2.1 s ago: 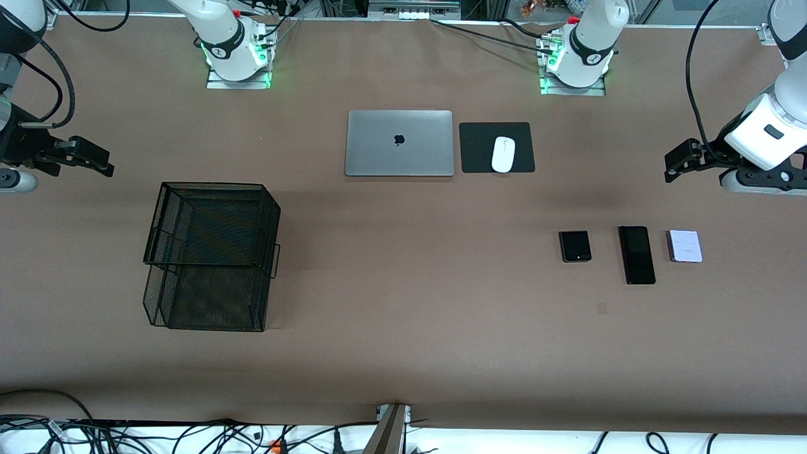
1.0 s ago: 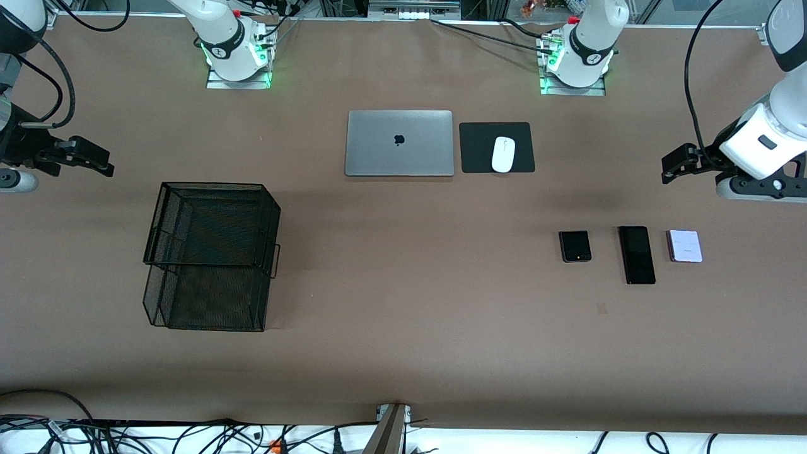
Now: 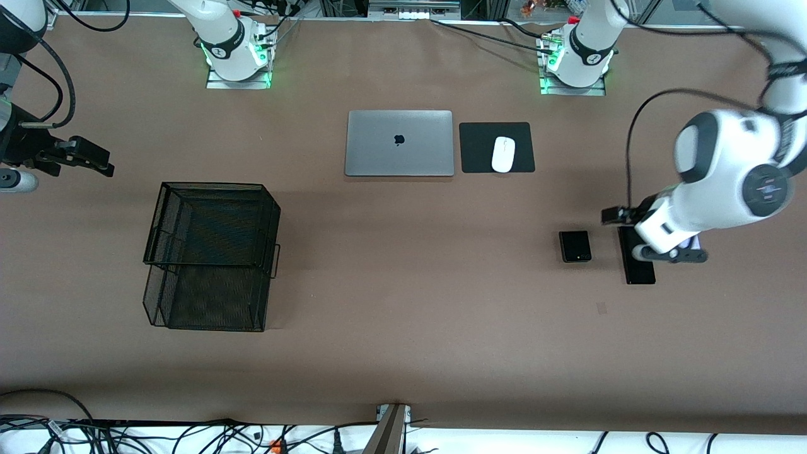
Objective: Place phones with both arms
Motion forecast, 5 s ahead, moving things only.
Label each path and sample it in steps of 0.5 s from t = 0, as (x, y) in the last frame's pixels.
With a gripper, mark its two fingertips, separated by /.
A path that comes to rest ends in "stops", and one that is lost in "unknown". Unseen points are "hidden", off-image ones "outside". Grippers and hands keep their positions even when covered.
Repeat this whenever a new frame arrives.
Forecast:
small black square phone: (575, 246) (575, 246) (575, 246) (575, 246) (575, 248) (566, 251) hidden (378, 237) stops
robot's left gripper: (605, 219)/(643, 221) (571, 241)/(604, 243) (558, 237)/(590, 239) (557, 240)/(588, 242) (560, 244)/(585, 244) (552, 244)/(580, 247) (449, 215)/(478, 222) (372, 230)/(399, 235) (359, 229)/(391, 234) (435, 235)/(471, 231) (556, 241)/(596, 241)
robot's right gripper: (61, 172)/(110, 173) (61, 172)/(110, 173) (61, 172)/(110, 173) (61, 172)/(110, 173) (61, 172)/(110, 173) (61, 172)/(110, 173) (61, 172)/(110, 173) (61, 173)/(110, 174) (60, 175)/(109, 176) (108, 192)/(157, 189) (274, 198)/(317, 202)

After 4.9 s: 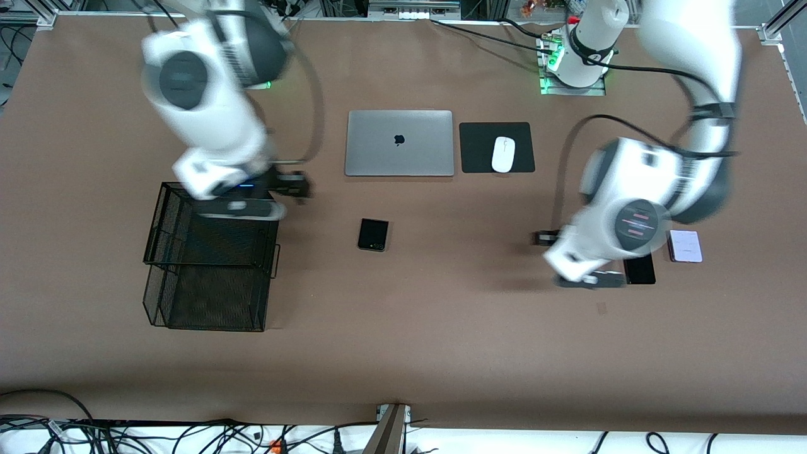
small black square phone: (373, 235) (373, 235) (373, 235) (373, 235) (373, 235) (357, 230) hidden (170, 226) (176, 229) (179, 233) (182, 233)
long black smartphone: (637, 255) (637, 255) (637, 255) (637, 255) (637, 255) (637, 255) (637, 255) (637, 255) (637, 252) (625, 247) (565, 243)
robot's left gripper: (540, 240)/(580, 240) (621, 255)/(659, 254) (626, 263)/(662, 262) (623, 257)/(657, 255) (617, 254)/(649, 253) (617, 254)/(649, 253) (617, 254)/(650, 253) (618, 254)/(650, 253) (620, 253)/(647, 253) (626, 242)/(655, 244) (552, 233)/(583, 242)
robot's right gripper: (253, 199)/(297, 202) (359, 199)/(397, 204) (359, 222)/(392, 227) (357, 228)/(388, 233) (358, 233)/(384, 236) (325, 222)/(357, 225) (203, 220)/(239, 221) (148, 220)/(181, 218) (162, 221)/(192, 219) (143, 226)/(183, 225) (125, 220)/(168, 217)

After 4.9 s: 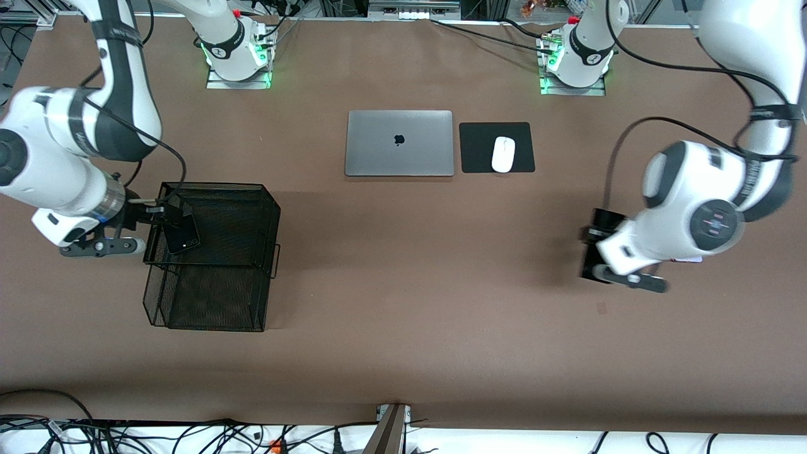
long black smartphone: (603, 246) (465, 234) (382, 237) (371, 243) stops
robot's left gripper: (584, 239)/(615, 247) (448, 222)/(477, 229) (365, 231)/(391, 235) (358, 236)/(389, 241) (438, 233)/(474, 233) (555, 229)/(597, 228) (653, 244)/(693, 241) (676, 256)/(711, 260) (671, 249)/(704, 253) (669, 244)/(697, 248) (669, 247)/(697, 252)
robot's right gripper: (135, 226)/(176, 224) (92, 199)/(140, 196) (101, 200)/(150, 196) (106, 202)/(155, 198) (158, 212)/(206, 210) (269, 211)/(313, 214) (342, 204)/(382, 207) (347, 232)/(383, 235) (348, 243)/(381, 245) (354, 241)/(386, 242) (360, 241)/(386, 241)

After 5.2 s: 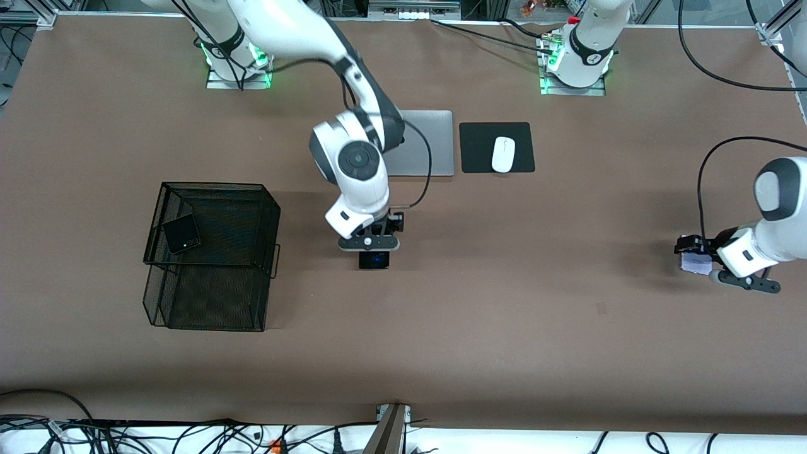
long black smartphone: (375, 238) (300, 216) (227, 210) (222, 218) (227, 223) stops
lavender square phone: (696, 257) (633, 248) (513, 242) (421, 243) (378, 237) stops
robot's left gripper: (677, 250)/(706, 257) (628, 243)/(659, 255) (479, 229)/(511, 236) (402, 243)/(430, 250) (360, 229)/(387, 237) (376, 235)/(407, 243) (465, 228)/(504, 234) (583, 231)/(629, 242) (667, 187)/(719, 194) (674, 161)/(726, 166) (678, 175)/(731, 180)
robot's right gripper: (360, 234)/(388, 235) (288, 209)/(323, 209) (197, 204)/(229, 203) (209, 217)/(239, 215) (210, 221)/(246, 220) (181, 211)/(222, 210) (190, 214)/(232, 211) (302, 214)/(343, 219) (354, 224)/(389, 230) (355, 234)/(387, 243) (358, 238)/(388, 247)

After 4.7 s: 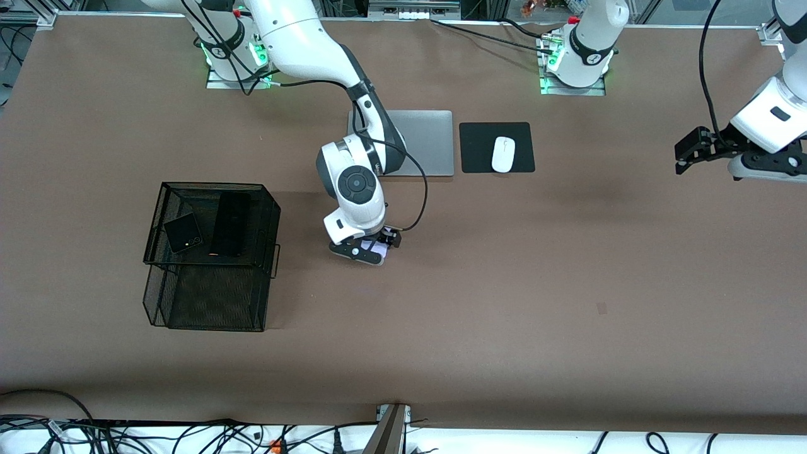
lavender square phone: (375, 240) (375, 240) (376, 237) (301, 231) (259, 257) (219, 285) (197, 304) (206, 302) stops
robot's right gripper: (356, 236)/(387, 246) (359, 240)/(387, 248) (361, 235)/(388, 243) (283, 228)/(319, 231) (166, 261)/(203, 257) (164, 298)/(200, 294) (184, 308)/(216, 305) (181, 305)/(218, 302) (132, 276)/(174, 272) (80, 221)/(128, 217) (65, 178)/(113, 179)

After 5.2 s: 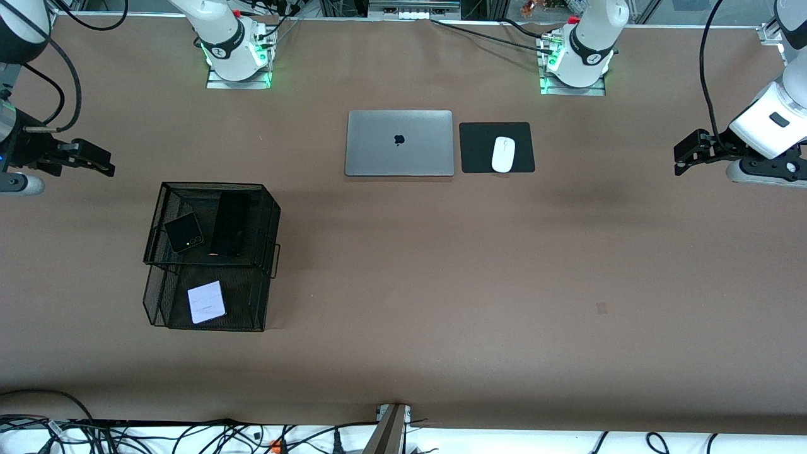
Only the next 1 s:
robot's right gripper: (63, 172)/(111, 173) (55, 165)/(104, 166) (49, 160)/(98, 162)

